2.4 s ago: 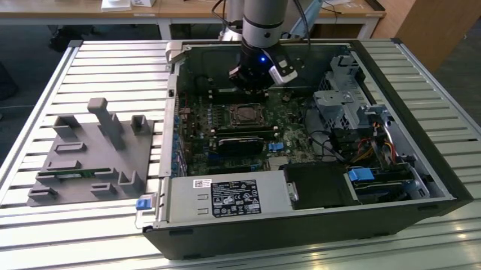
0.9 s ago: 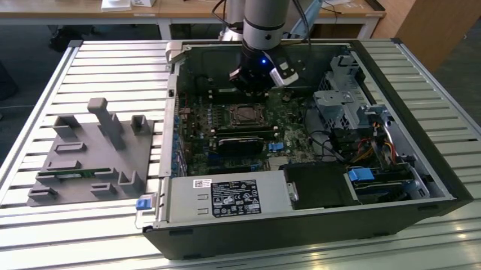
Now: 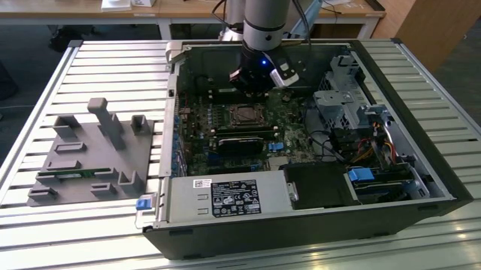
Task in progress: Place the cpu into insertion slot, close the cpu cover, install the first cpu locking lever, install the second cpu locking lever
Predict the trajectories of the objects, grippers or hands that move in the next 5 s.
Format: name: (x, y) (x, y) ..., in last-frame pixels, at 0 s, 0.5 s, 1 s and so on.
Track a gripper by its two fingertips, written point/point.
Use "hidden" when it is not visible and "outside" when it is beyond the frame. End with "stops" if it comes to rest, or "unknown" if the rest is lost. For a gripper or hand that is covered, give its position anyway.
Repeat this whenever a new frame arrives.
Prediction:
gripper: (252, 106)/(252, 106) (252, 108)/(252, 108) (252, 106)/(252, 106) (253, 104)/(253, 104) (253, 105)/(253, 105) (254, 107)/(253, 107) (254, 110)/(254, 110) (255, 112)/(254, 112) (255, 111)/(255, 111) (255, 112)/(255, 112) (256, 116)/(256, 116)

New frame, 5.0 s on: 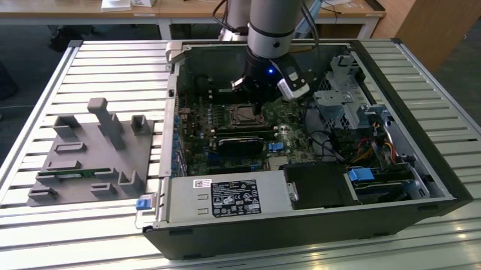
gripper: (256, 116)/(256, 116) (256, 118)/(256, 118) (256, 120)/(256, 120) (256, 122)/(255, 122) (248, 123)/(247, 123) (240, 124)/(240, 124) (239, 126)/(239, 126) (239, 128)/(239, 128) (237, 128)/(237, 128) stops

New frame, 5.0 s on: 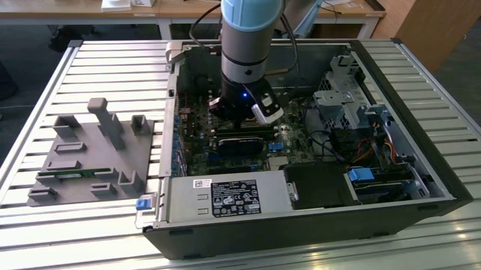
gripper: (236, 131)/(236, 131) (234, 131)/(234, 131) (232, 131)/(232, 131) (231, 130)/(231, 130) (231, 129)/(231, 129) (231, 127)/(230, 127) (231, 126)/(230, 126) (231, 122)/(230, 122) (231, 119)/(230, 119) (235, 118)/(235, 118) (242, 117)/(242, 117)

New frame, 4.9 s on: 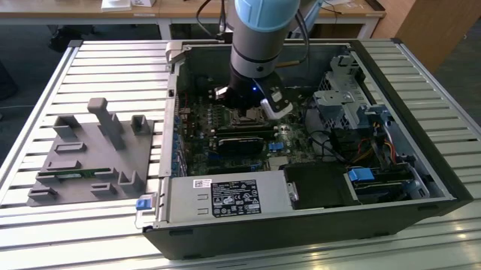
gripper: (241, 117)/(241, 117) (243, 114)/(243, 114) (245, 113)/(245, 113) (246, 115)/(246, 115) (247, 118)/(247, 118) (244, 120)/(243, 120) (242, 122)/(242, 122) (242, 124)/(241, 124) (241, 124)/(241, 124) (238, 126)/(238, 126) (237, 128)/(237, 128)

